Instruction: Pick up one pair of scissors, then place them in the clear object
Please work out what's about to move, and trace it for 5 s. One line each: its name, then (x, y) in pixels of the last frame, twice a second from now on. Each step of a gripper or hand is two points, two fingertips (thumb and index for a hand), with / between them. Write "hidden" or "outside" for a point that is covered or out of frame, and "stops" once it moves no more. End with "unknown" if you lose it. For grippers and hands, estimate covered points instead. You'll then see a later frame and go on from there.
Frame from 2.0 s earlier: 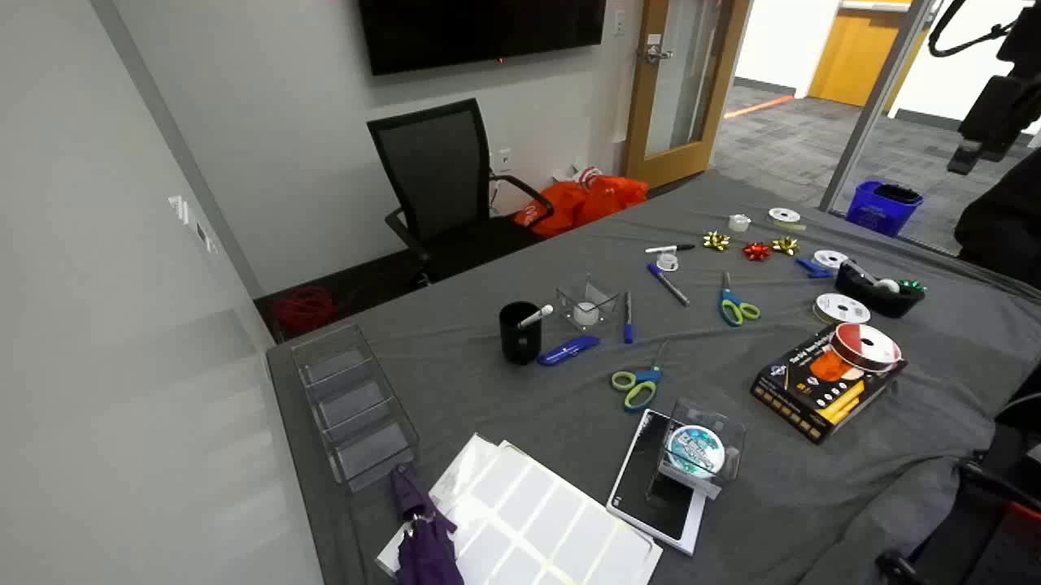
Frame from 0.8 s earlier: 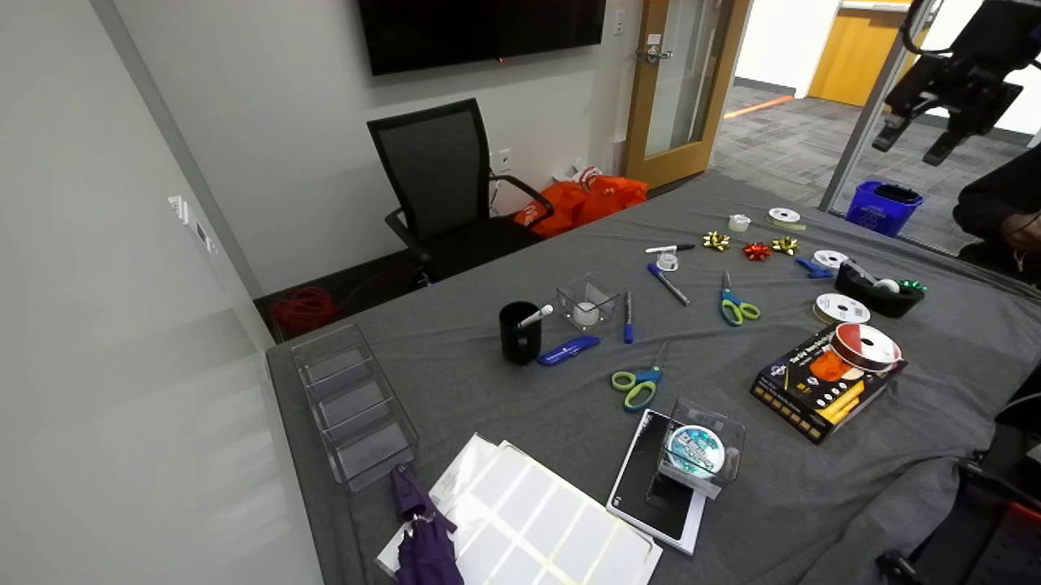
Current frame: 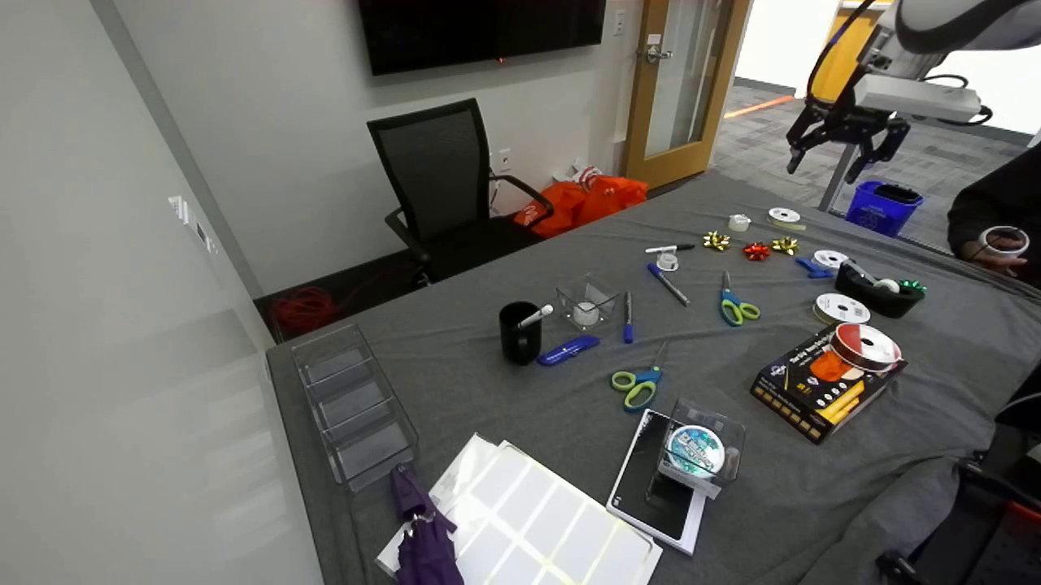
human hand: (992, 245)/(1007, 267) (1014, 222)/(1026, 240) (1030, 205)/(1035, 222) (1035, 216)/(1038, 234) (1036, 246)/(1038, 261) outside outside outside outside outside outside
gripper: (847, 178)/(794, 169) (832, 178)/(779, 176) (830, 183)/(777, 182) (790, 232)/(743, 233) (770, 251)/(729, 253) (766, 269)/(728, 272) (758, 277)/(721, 278) (749, 284)/(715, 284) (738, 289)/(719, 289) stops

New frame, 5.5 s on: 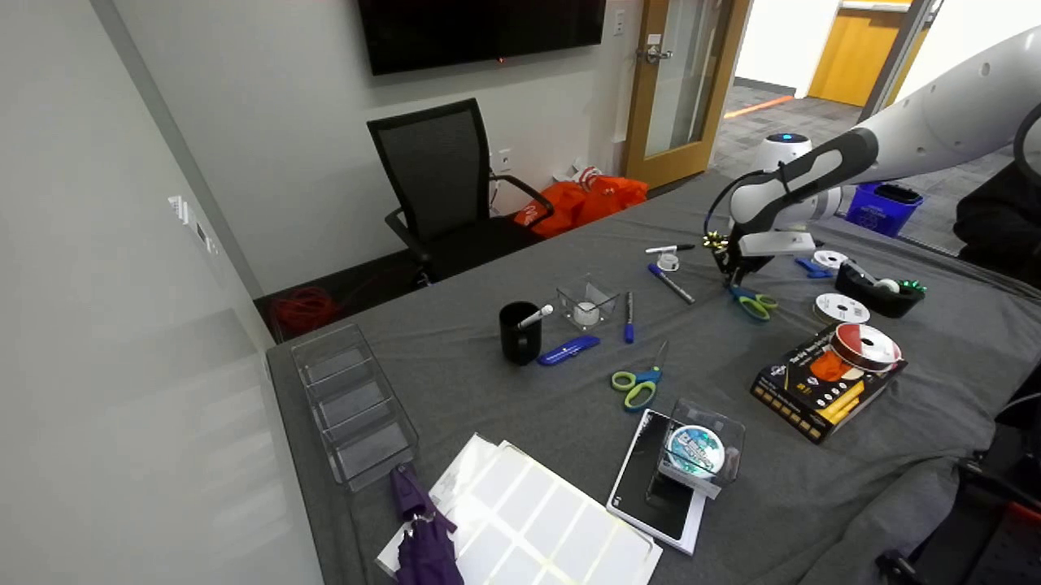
gripper: (737, 283)/(729, 284) (746, 269)/(739, 269) (762, 268)/(751, 270) (777, 279)/(747, 285) (770, 284)/(734, 291) (769, 278)/(733, 285) (763, 284)/(727, 290) (755, 289)/(720, 294) (751, 288)/(717, 292) (744, 292)/(720, 295) (735, 291)/(726, 293)

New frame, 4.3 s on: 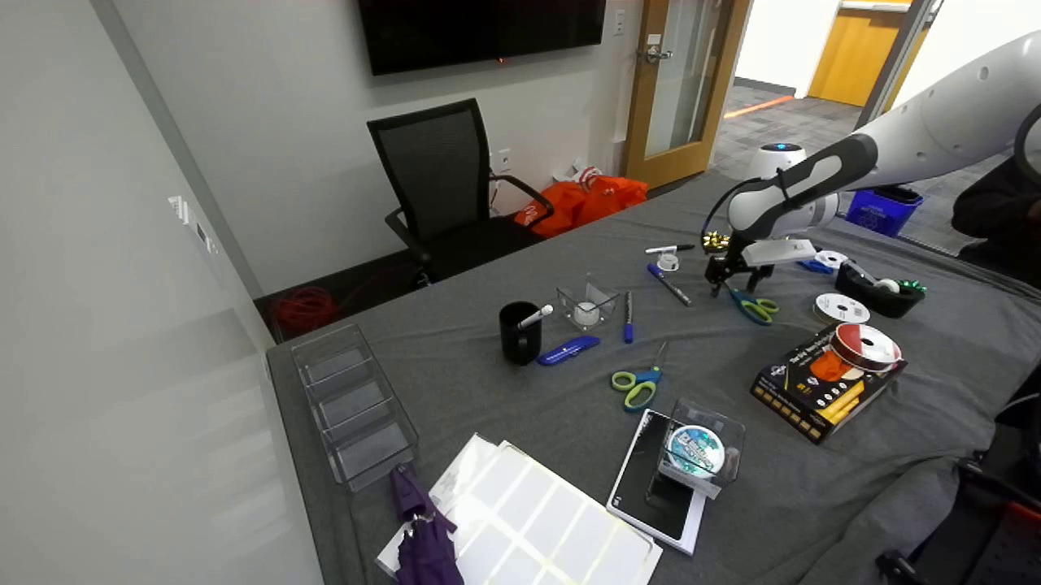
gripper: (749, 290)/(717, 294) (738, 291)/(723, 293) (736, 291)/(726, 293) (741, 288)/(732, 290) (744, 282)/(736, 283) (749, 278)/(741, 279) (761, 282)/(736, 286) (754, 287)/(737, 290) (754, 286)/(729, 290) stops

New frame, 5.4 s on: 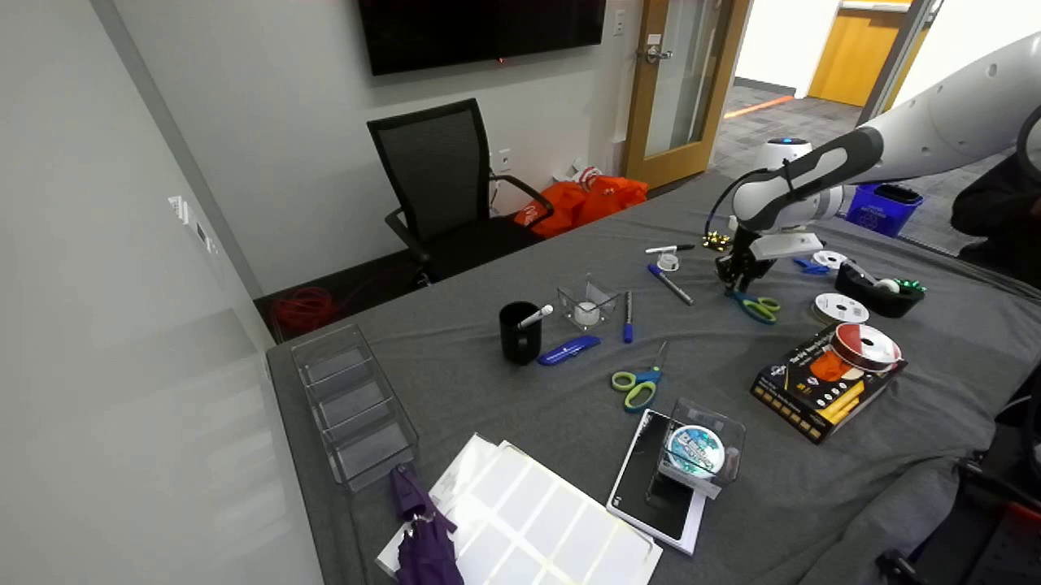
blue and green scissors: (748, 301) (749, 300) (757, 290) (758, 283) (758, 293) (756, 298) (742, 301) (705, 301) (664, 293) (634, 284) (612, 281)
human hand: outside outside outside outside outside (1028, 172)/(1034, 185) (1006, 149)/(1016, 163) (974, 134)/(980, 151) (936, 132)/(932, 147) (907, 148)/(895, 160) (893, 175)/(878, 185)
gripper: (742, 291)/(729, 293) (741, 291)/(732, 293) (748, 282)/(739, 283) (748, 275)/(738, 275) (746, 289)/(737, 288) (748, 291)/(738, 290) (735, 293)/(725, 293) (697, 297)/(687, 295) (652, 280)/(641, 276) (629, 272)/(617, 266) (614, 280)/(603, 275)

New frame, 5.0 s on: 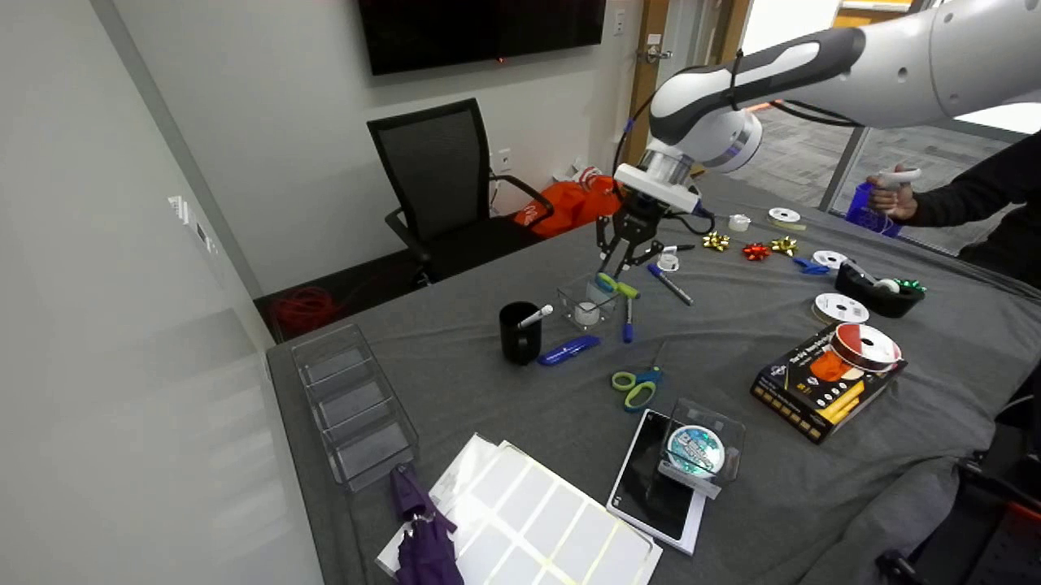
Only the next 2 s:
blue and green scissors: (612, 281) (603, 290) (595, 294) (589, 300) (589, 301)
human hand: (893, 175)/(878, 185) (894, 178)/(876, 191) (890, 193)/(872, 203) (917, 196)/(896, 203) outside
gripper: (614, 280)/(603, 275) (605, 292)/(595, 286) (597, 297)/(588, 291) (599, 298)/(581, 283) (610, 284)/(578, 259)

